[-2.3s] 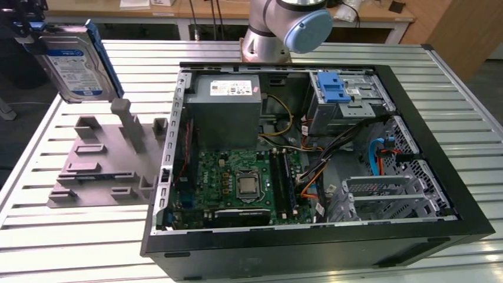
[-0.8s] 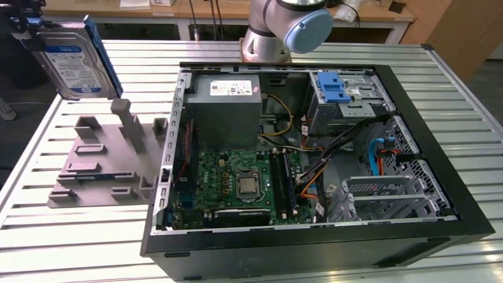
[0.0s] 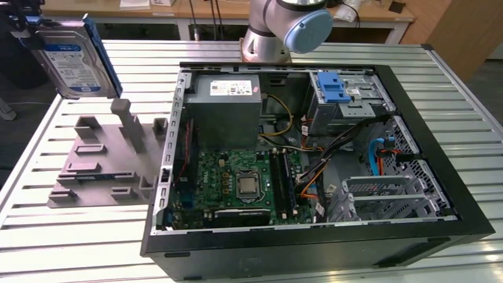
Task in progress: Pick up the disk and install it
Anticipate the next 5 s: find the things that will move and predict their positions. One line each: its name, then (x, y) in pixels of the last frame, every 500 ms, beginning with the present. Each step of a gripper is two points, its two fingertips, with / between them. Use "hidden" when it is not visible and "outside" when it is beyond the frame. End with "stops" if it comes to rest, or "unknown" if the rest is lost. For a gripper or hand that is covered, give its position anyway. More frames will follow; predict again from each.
hard disk in blue caddy: (75, 59) (74, 58) (73, 57) (72, 55) (71, 54) (70, 52) (69, 50) (68, 47) stops
gripper: (47, 38)/(40, 48) (47, 37)/(39, 47) (46, 36)/(38, 45) (45, 34)/(37, 43) (44, 32)/(36, 41) (43, 30)/(35, 39) (41, 27)/(33, 37) (39, 25)/(31, 34) (38, 23)/(30, 32) stops

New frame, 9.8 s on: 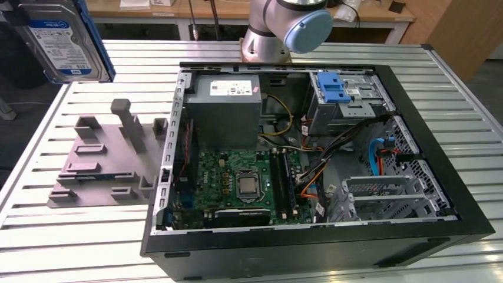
hard disk in blue caddy: (62, 39) (63, 39) (63, 39) (62, 37) (60, 32) (57, 26) (55, 21) (53, 20) (53, 22) (55, 24) (59, 24)
gripper: (33, 15)/(25, 24) (35, 15)/(27, 24) (35, 15)/(27, 24) (35, 13)/(26, 22) (31, 7)/(22, 16) outside/(17, 8) outside/(12, 1) outside/(11, 1) outside/(10, 3) outside/(12, 4) outside/(20, 4)

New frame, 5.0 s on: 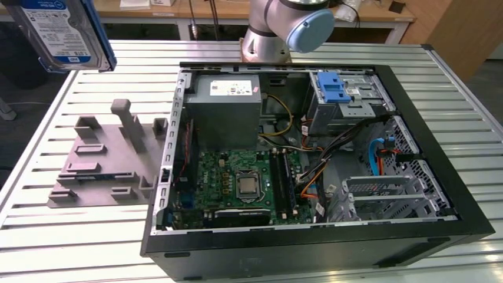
hard disk in blue caddy: (59, 24) (68, 24) (75, 24) (79, 24) stops
gripper: outside/(20, 4) outside/(30, 4) outside/(36, 4) outside/(40, 5) outside/(39, 6) outside/(38, 8) outside/(40, 7) outside/(38, 2) outside/(37, 2) outside/(35, 5) outside/(35, 6)

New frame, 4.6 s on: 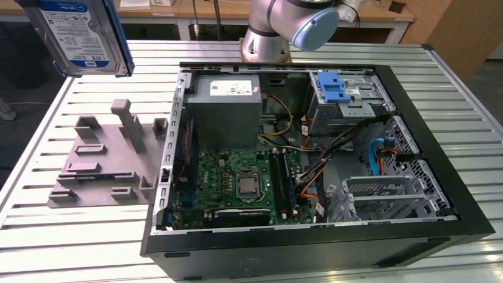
hard disk in blue caddy: (77, 27) (78, 27) (80, 27) (82, 27) (84, 27) (87, 27) (89, 27) (91, 27) (93, 29) (95, 32) (96, 34)
gripper: outside/(35, 5) outside/(35, 6) outside/(39, 6) outside/(42, 6) outside/(44, 6) outside/(46, 6) outside/(50, 6) outside/(51, 7) outside/(50, 9) (57, 2)/(48, 13) (59, 5)/(50, 15)

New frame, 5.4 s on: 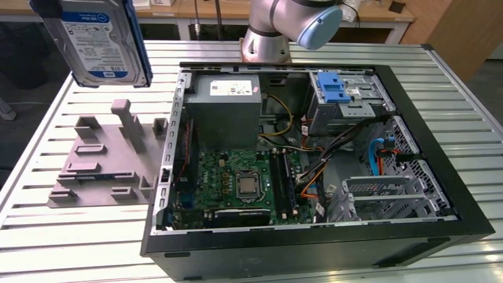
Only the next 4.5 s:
hard disk in blue caddy: (97, 36) (105, 38) (109, 40) (112, 42) (120, 44) (131, 45) (144, 45) (150, 45) stops
gripper: (66, 6)/(57, 16) (75, 6)/(67, 17) (78, 8)/(70, 19) (79, 11)/(71, 23) (89, 12)/(81, 24) (102, 13)/(95, 24) (113, 14)/(107, 25) (122, 14)/(117, 25) (125, 14)/(119, 25) (127, 14)/(121, 25)

